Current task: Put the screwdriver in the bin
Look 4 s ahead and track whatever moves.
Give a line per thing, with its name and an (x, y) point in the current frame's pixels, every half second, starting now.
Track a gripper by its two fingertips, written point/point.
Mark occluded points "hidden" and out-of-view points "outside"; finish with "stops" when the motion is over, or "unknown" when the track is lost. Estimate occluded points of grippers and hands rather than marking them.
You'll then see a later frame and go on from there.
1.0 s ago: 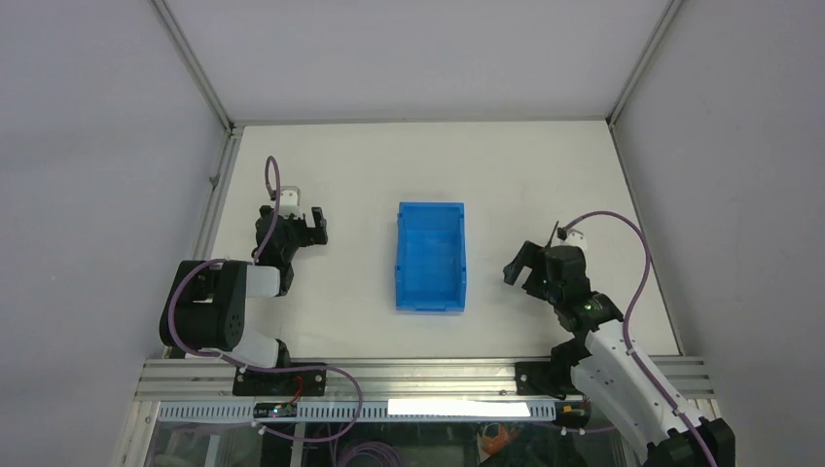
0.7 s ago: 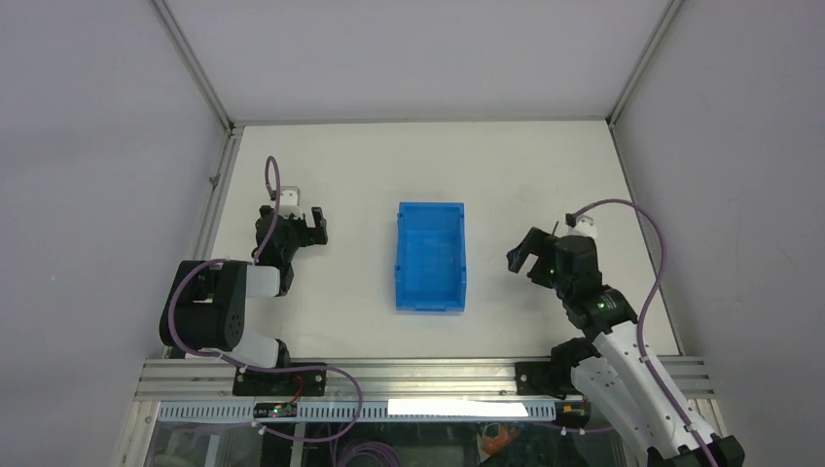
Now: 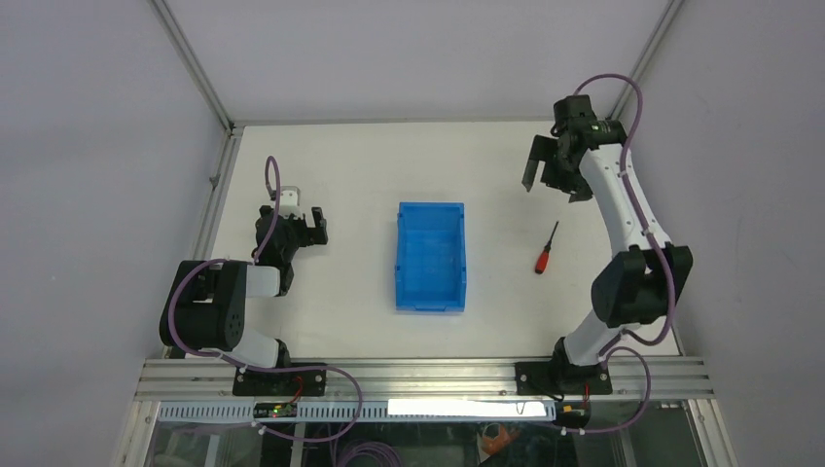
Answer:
red-handled screwdriver: (545, 252) (545, 252) (549, 235) (542, 225) (463, 241) (422, 257) (427, 269) stops
robot's right gripper: (531, 189)/(570, 199) (535, 255)/(553, 261) (546, 241)/(548, 242) (540, 231)/(544, 231) (457, 247)/(462, 247) (422, 269)/(427, 268) (422, 267)/(435, 265) (434, 223)/(475, 216) (502, 236)/(541, 237)

